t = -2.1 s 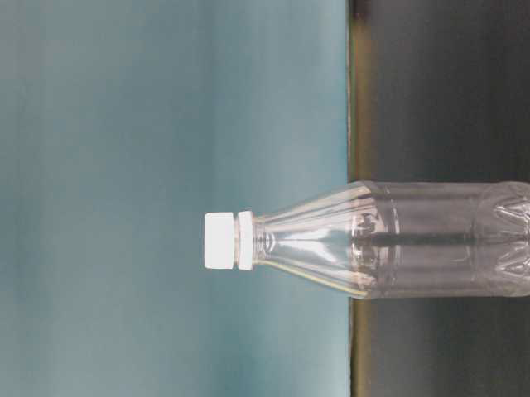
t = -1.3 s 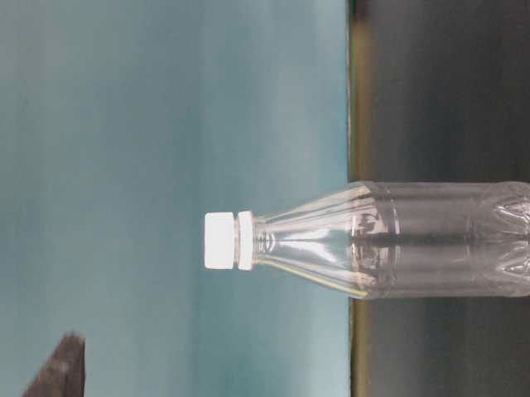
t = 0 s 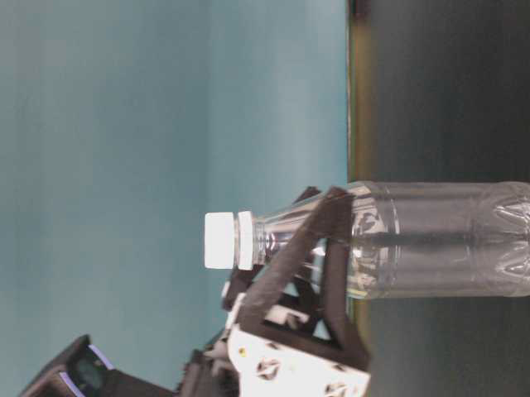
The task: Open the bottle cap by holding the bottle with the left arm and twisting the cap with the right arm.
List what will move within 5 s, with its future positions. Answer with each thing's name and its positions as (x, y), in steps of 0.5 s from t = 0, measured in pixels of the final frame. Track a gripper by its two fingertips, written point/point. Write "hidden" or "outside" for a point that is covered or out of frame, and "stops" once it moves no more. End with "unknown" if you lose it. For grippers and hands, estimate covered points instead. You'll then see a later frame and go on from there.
left gripper: outside outside outside outside outside outside (161, 246)/(188, 195) (175, 234)/(193, 209) (203, 217)/(200, 225) (247, 140)/(238, 172) (259, 121)/(244, 151)
right gripper: (341, 190)/(313, 189) (473, 207)/(429, 211) (486, 204)/(439, 211) (486, 206)/(439, 209) (485, 208)/(439, 211) (484, 210)/(439, 213) stops

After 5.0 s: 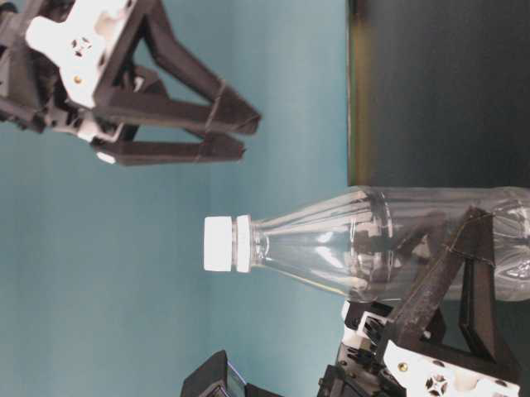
left gripper: (259, 121)/(244, 151) (193, 208)/(189, 218) (218, 231)/(212, 236) (234, 239)/(225, 246) (233, 236)/(224, 255) (234, 231)/(222, 265) (223, 221)/(207, 273) (160, 230)/(149, 255) (100, 258)/(116, 215) (143, 279)/(161, 204) (196, 275)/(204, 211)

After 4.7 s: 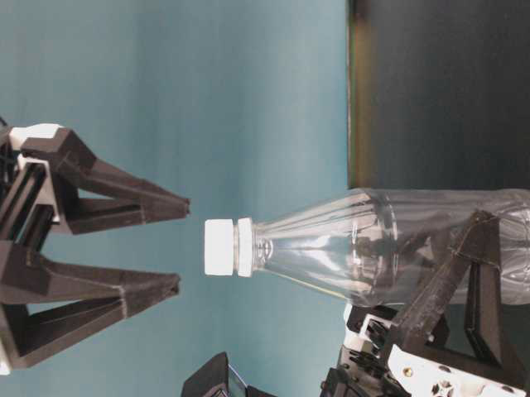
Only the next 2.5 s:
left gripper: (178, 285)/(189, 207) (207, 269)/(212, 214) (224, 261)/(226, 225) (226, 246)/(226, 239) (233, 223)/(223, 250) (237, 210)/(221, 254)

